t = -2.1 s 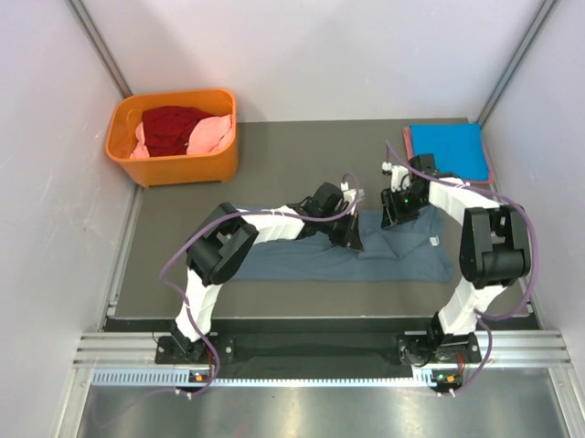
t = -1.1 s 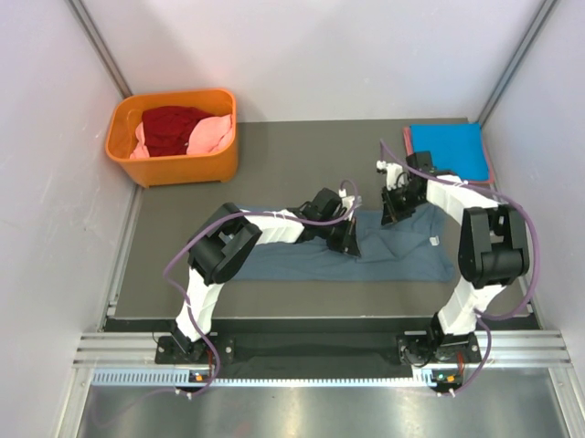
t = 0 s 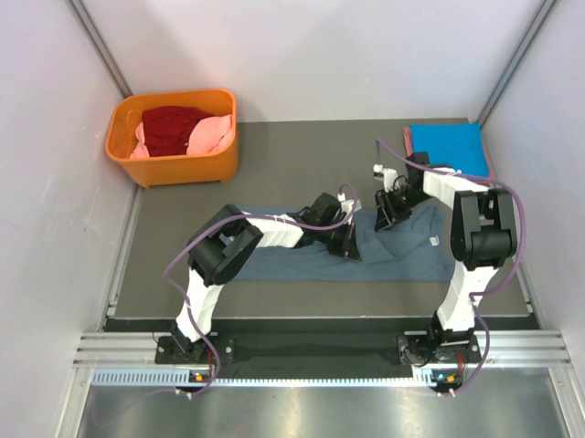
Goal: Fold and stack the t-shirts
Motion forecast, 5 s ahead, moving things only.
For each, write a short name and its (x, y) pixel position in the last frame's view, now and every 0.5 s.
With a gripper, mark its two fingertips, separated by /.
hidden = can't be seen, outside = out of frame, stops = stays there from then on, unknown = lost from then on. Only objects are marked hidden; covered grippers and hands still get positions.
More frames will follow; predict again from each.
robot's left gripper: (362, 260)/(362, 260) (362, 261)/(362, 261) (362, 261)/(362, 261) (362, 263)/(362, 263) (361, 256)/(361, 256) (359, 254)/(359, 254) (366, 244)/(370, 245) (365, 249)/(365, 249) (356, 249)/(356, 249) (343, 243)/(349, 244) (324, 217)/(330, 217)
robot's right gripper: (375, 231)/(382, 228) (377, 233)/(379, 233) (385, 224)/(385, 224) (400, 222)/(400, 222) (413, 228)/(413, 228) (420, 232)/(420, 232) (419, 231)/(420, 231) (420, 229)/(420, 229) (417, 227)/(418, 227) (431, 220)/(438, 224) (428, 247)/(436, 254)

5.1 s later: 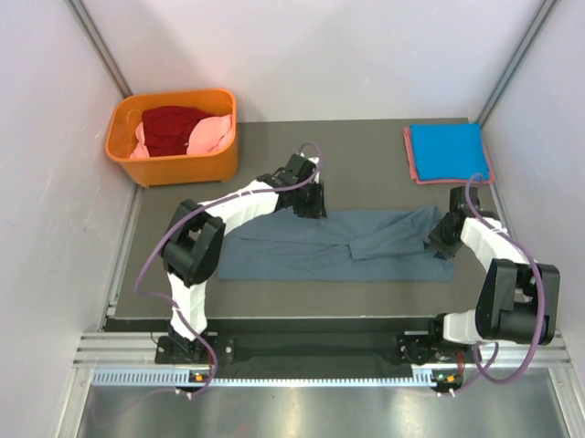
robot's left gripper: (321, 218)/(327, 218) (310, 222)/(316, 222) (311, 222)/(316, 221) (312, 221)/(317, 221) (312, 221)/(317, 221) (305, 221)/(310, 221) (268, 224)/(274, 223) (247, 230)/(253, 228) (237, 230)/(243, 228) (232, 231)/(237, 229) (229, 231)/(235, 228)
robot's right gripper: (428, 248)/(435, 254) (428, 242)/(435, 249) (430, 252)/(430, 252) (437, 252)/(437, 252) (437, 265)/(437, 265) (444, 235)/(449, 240) (428, 236)/(432, 238) (426, 225)/(432, 229) (431, 209)/(437, 212) (430, 214)/(432, 215) (423, 210)/(427, 213)

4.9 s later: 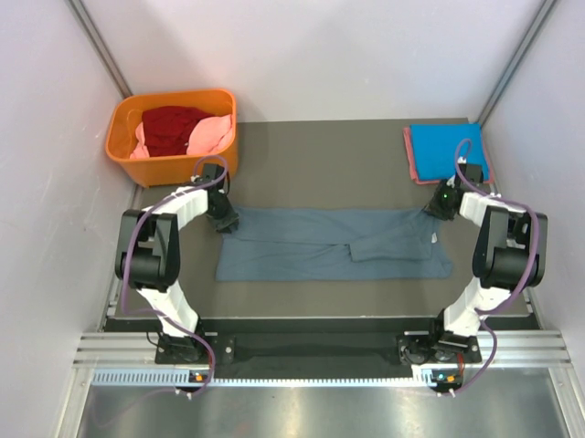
grey-blue t-shirt: (332, 245) (332, 245) (332, 245) (331, 245) (330, 245) (310, 245) (303, 245) (300, 243) (299, 241) (297, 230) (302, 211)
robot's left gripper: (230, 231)/(235, 229) (217, 220)/(228, 216) (218, 222)/(228, 220) (224, 225)/(228, 224) (224, 225)/(224, 225) (201, 232)/(201, 232) (192, 235)/(192, 235) (191, 236)/(191, 236) (185, 239)/(191, 235) (165, 208)/(174, 202) (217, 216)/(225, 213)
robot's right gripper: (424, 210)/(428, 212) (425, 204)/(431, 206) (425, 206)/(431, 209) (426, 205)/(432, 208) (422, 206)/(429, 210) (421, 203)/(430, 207) (391, 202)/(401, 203) (393, 203)/(397, 203) (383, 191)/(383, 191) (367, 155)/(367, 155) (360, 130)/(361, 130)

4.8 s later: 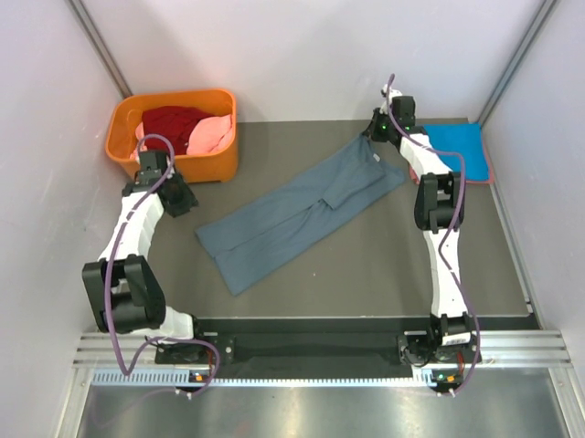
grey-blue t-shirt: (300, 214) (306, 204) (306, 206) (306, 206) (307, 206) (309, 207) (311, 207) stops
robot's left gripper: (191, 209)/(198, 204) (237, 221)/(246, 220) (270, 265)/(278, 268) (253, 275)/(262, 280) (256, 282)/(256, 282) (262, 285)/(262, 285) (269, 285)/(269, 285) (273, 289)/(273, 289) stops
robot's right gripper: (363, 135)/(363, 135) (360, 123)/(363, 124) (373, 114)/(387, 121) (376, 160)/(389, 169) (384, 159)/(396, 168) (395, 170)/(406, 179) (400, 159)/(405, 164) (400, 155)/(400, 155) (397, 151)/(402, 155) (400, 159)/(406, 164) (399, 162)/(405, 167)

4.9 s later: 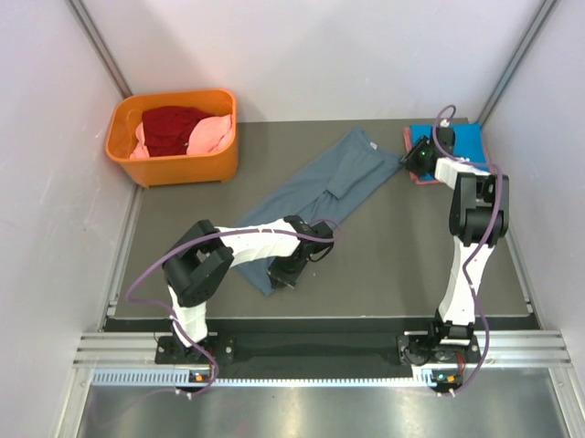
robot's left gripper: (275, 288)/(275, 288) (276, 288)/(276, 288) (300, 287)/(300, 287) (315, 287)/(318, 289) (323, 273)/(328, 275) (271, 233)/(276, 233) (252, 241)/(257, 241) (249, 254)/(252, 254) (247, 254)/(251, 254) (244, 243)/(250, 243) (254, 259)/(260, 258)
robot's right gripper: (399, 162)/(406, 167) (400, 162)/(400, 162) (396, 148)/(396, 148) (396, 134)/(396, 134) (398, 130)/(406, 137) (367, 187)/(375, 195) (326, 259)/(336, 265) (316, 274)/(326, 280) (311, 281)/(320, 286) (316, 288)/(316, 288) (329, 285)/(329, 285)

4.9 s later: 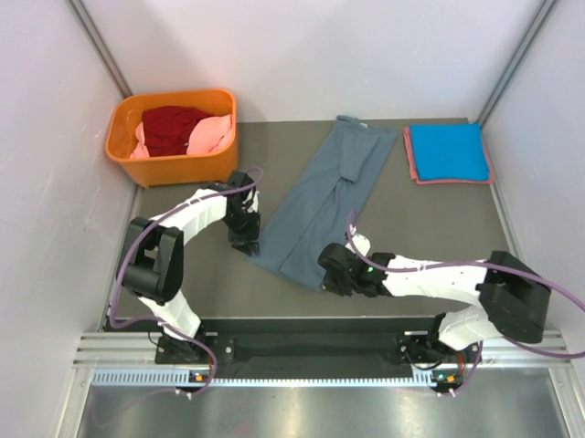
grey-blue t-shirt: (323, 204) (329, 210) (336, 216) (341, 224) (344, 229) (345, 222) (345, 209) (345, 198) (345, 193) stops
robot's left gripper: (253, 254)/(258, 254) (259, 271)/(267, 271) (276, 286)/(283, 286) (287, 296)/(287, 296) (291, 311)/(291, 311) (311, 281)/(311, 281) (320, 233)/(320, 233) (321, 200)/(321, 200) (316, 190)/(316, 190) (315, 188)/(315, 188) (312, 184)/(312, 184)
robot's right gripper: (323, 284)/(323, 284) (355, 300)/(355, 300) (365, 303)/(365, 303) (370, 308)/(370, 308) (379, 316)/(379, 316) (374, 291)/(374, 291) (373, 249)/(373, 249) (382, 212)/(382, 212) (381, 195)/(381, 195) (383, 200)/(383, 200) (383, 189)/(383, 189)

